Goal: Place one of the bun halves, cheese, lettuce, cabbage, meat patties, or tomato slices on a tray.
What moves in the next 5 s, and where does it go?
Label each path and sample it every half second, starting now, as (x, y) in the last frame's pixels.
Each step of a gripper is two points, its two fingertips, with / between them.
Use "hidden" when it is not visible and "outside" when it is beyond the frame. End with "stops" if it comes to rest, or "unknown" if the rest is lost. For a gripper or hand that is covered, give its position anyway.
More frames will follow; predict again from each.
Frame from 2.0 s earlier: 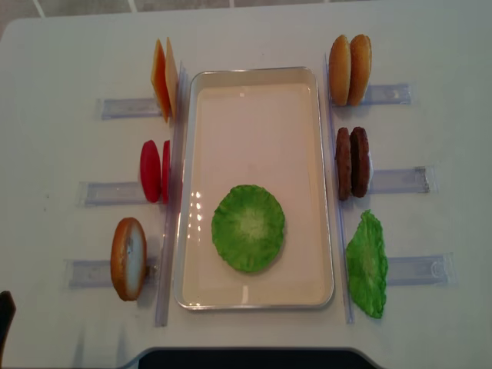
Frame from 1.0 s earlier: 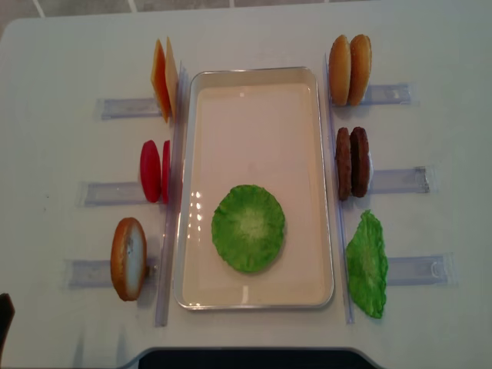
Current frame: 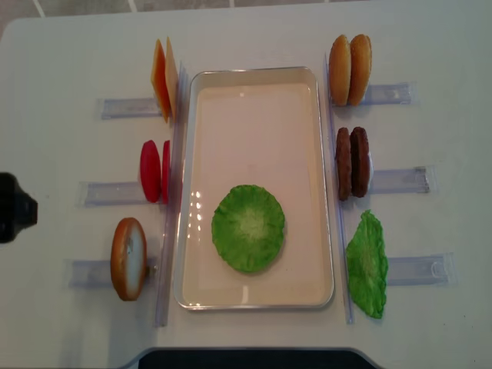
black robot gripper: (35, 217)/(0, 220) (53, 156)/(4, 157) (68, 152)/(21, 154) (108, 149)/(63, 152) (152, 156)/(110, 158) (178, 174)/(138, 174) (187, 166)/(147, 166) (189, 169)/(150, 168) (189, 172)/(153, 170) (183, 171)/(153, 170) (178, 164)/(156, 162)

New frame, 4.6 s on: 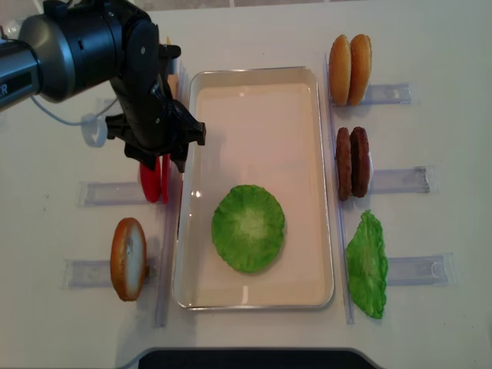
red tomato slice: (166, 171) (166, 163) (167, 156) (167, 149) (170, 151) (166, 155) (141, 173) (128, 185) (169, 187) (188, 175) (210, 182)
black robot gripper: (181, 171)/(153, 170) (177, 162)/(157, 161) (173, 152)/(161, 151) (170, 145)/(165, 144) (171, 145)/(166, 145) (168, 150)/(162, 149) (140, 169)/(135, 168) (126, 183)/(121, 182) (164, 180)/(159, 182) (179, 166)/(175, 170) (201, 172)/(197, 177)

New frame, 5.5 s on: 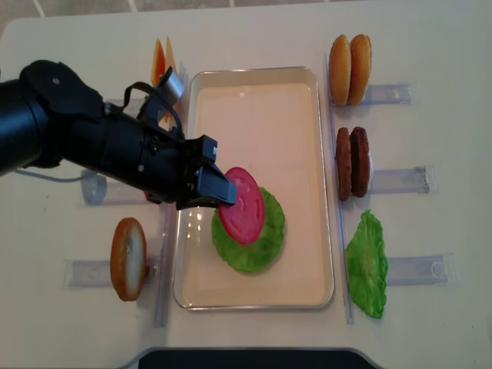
red tomato slice: (241, 205) (248, 215) (250, 213) (252, 217) (256, 215) (260, 214) (261, 214) (258, 217) (255, 220) (254, 222) (253, 224)
black robot gripper: (234, 194)/(230, 199) (244, 204)/(239, 209) (245, 202)/(240, 206) (248, 206)/(243, 211) (252, 205)/(247, 209) (255, 204)/(251, 208) (257, 204)/(250, 210) (257, 207)/(243, 216) (256, 210)/(236, 221) (251, 200)/(229, 212) (245, 189)/(222, 201)

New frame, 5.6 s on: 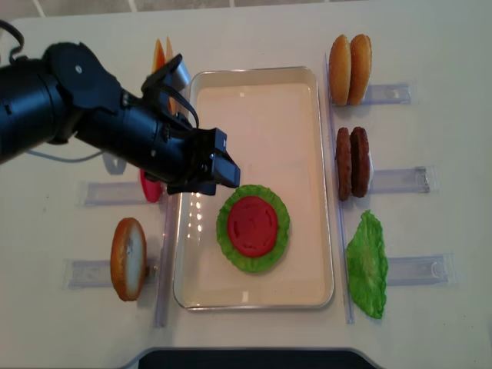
black robot gripper: (238, 178)/(214, 189) (232, 140)/(197, 151) (181, 128)/(142, 125) (131, 129)/(90, 129) (81, 130)/(38, 134) (35, 113)/(7, 118) (10, 132)/(0, 138) (2, 187)/(0, 192) (6, 231)/(0, 236) (11, 274)/(0, 278) (18, 293)/(0, 297)

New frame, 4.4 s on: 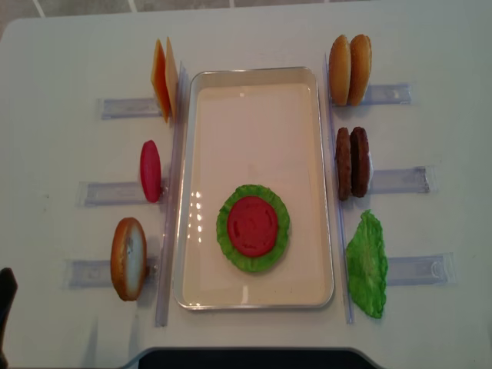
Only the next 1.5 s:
black robot gripper: (8, 269)/(0, 274) (18, 293)/(0, 297) stops

